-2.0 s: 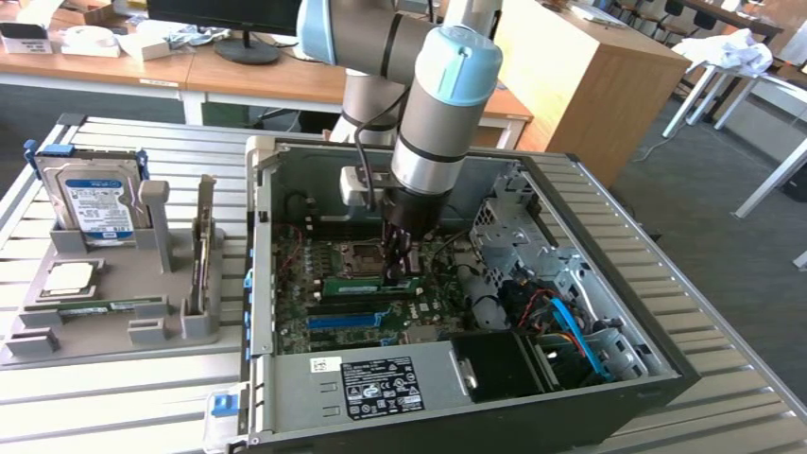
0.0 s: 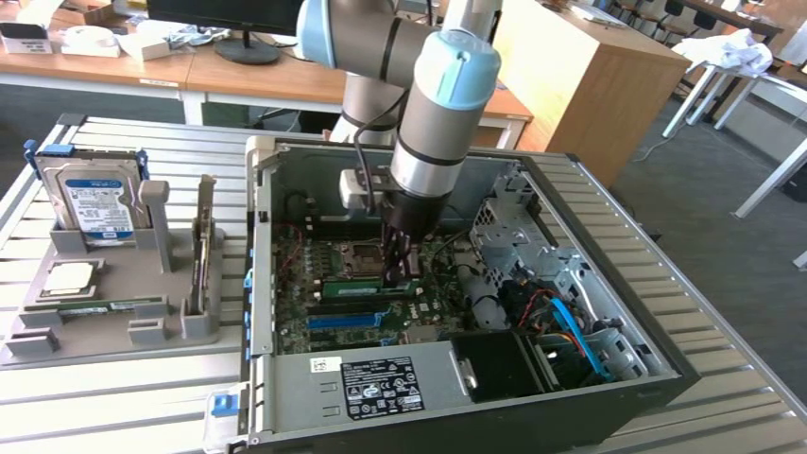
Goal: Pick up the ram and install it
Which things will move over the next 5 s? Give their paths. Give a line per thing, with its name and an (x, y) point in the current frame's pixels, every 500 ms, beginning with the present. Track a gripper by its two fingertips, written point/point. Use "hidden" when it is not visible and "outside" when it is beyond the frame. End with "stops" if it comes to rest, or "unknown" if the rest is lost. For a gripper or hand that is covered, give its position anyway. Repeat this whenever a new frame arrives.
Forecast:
gripper: (388, 286)/(388, 287) (388, 286)/(388, 287) (388, 286)/(388, 287) (387, 283)/(389, 291) (387, 283)/(389, 291) (387, 281)/(389, 290) (389, 275)/(391, 283) (391, 266)/(394, 274) (394, 258)/(396, 267) (397, 247)/(400, 256) (400, 235)/(403, 243)

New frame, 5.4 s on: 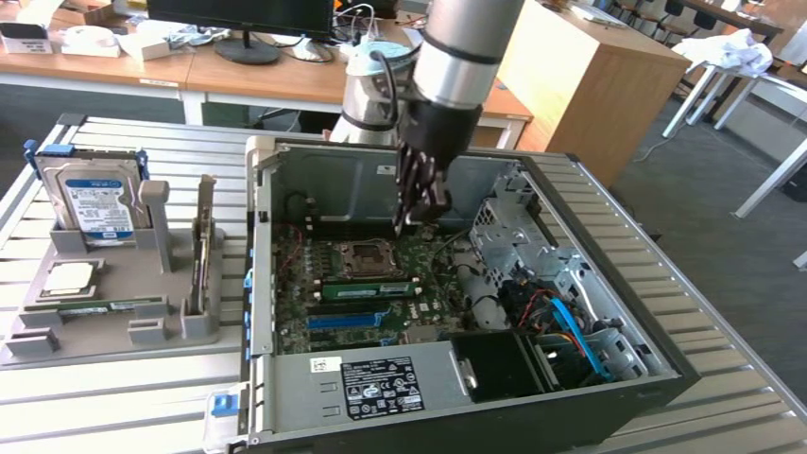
gripper: (403, 226)/(406, 235) (406, 216)/(409, 224) (409, 206)/(412, 214) (411, 198)/(414, 206) stops

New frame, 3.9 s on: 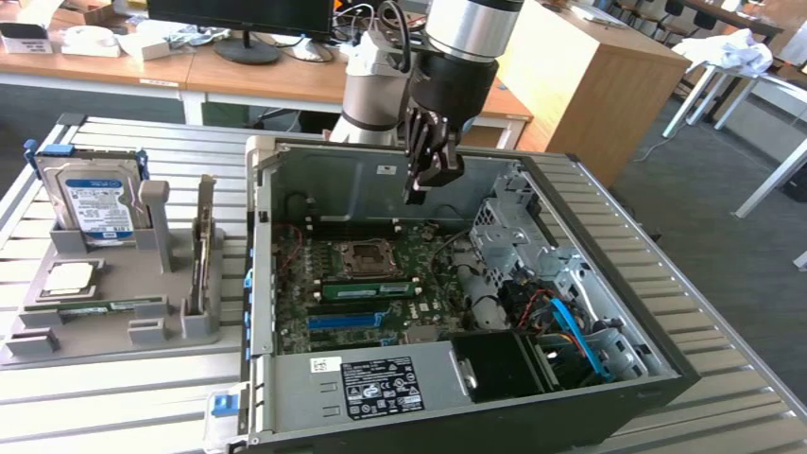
gripper: (413, 202)/(413, 202) (413, 202)/(413, 202) (413, 202)/(413, 202) (417, 202)/(417, 202) (422, 202)/(422, 202) (427, 202)/(427, 202) (428, 202)/(428, 203) (429, 203)/(429, 203) (429, 203)/(429, 203) stops

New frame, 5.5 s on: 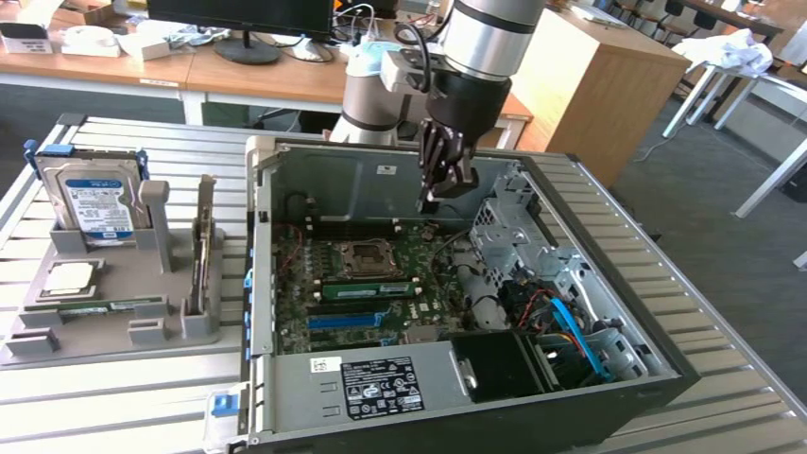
gripper: (426, 211)/(426, 211) (426, 213)/(426, 213) (426, 213)/(426, 214) (425, 214)/(425, 214) (425, 215)/(425, 215) (425, 216)/(425, 216) (424, 217)/(424, 217) (424, 218)/(424, 218) (424, 220)/(424, 220) (423, 223)/(423, 223) (422, 227)/(422, 227)

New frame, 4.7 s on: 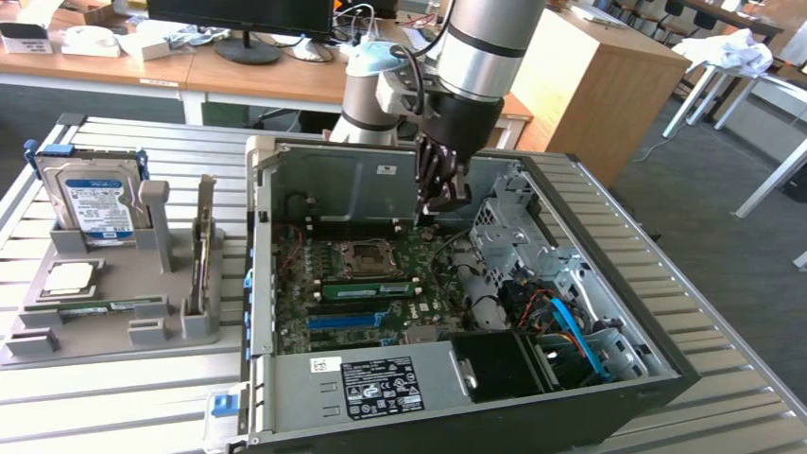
gripper: (422, 224)/(422, 224) (421, 228)/(421, 228) (420, 232)/(420, 232) (419, 234)/(419, 234) (418, 236)/(419, 236) (418, 238)/(418, 238) (417, 240)/(417, 240) stops

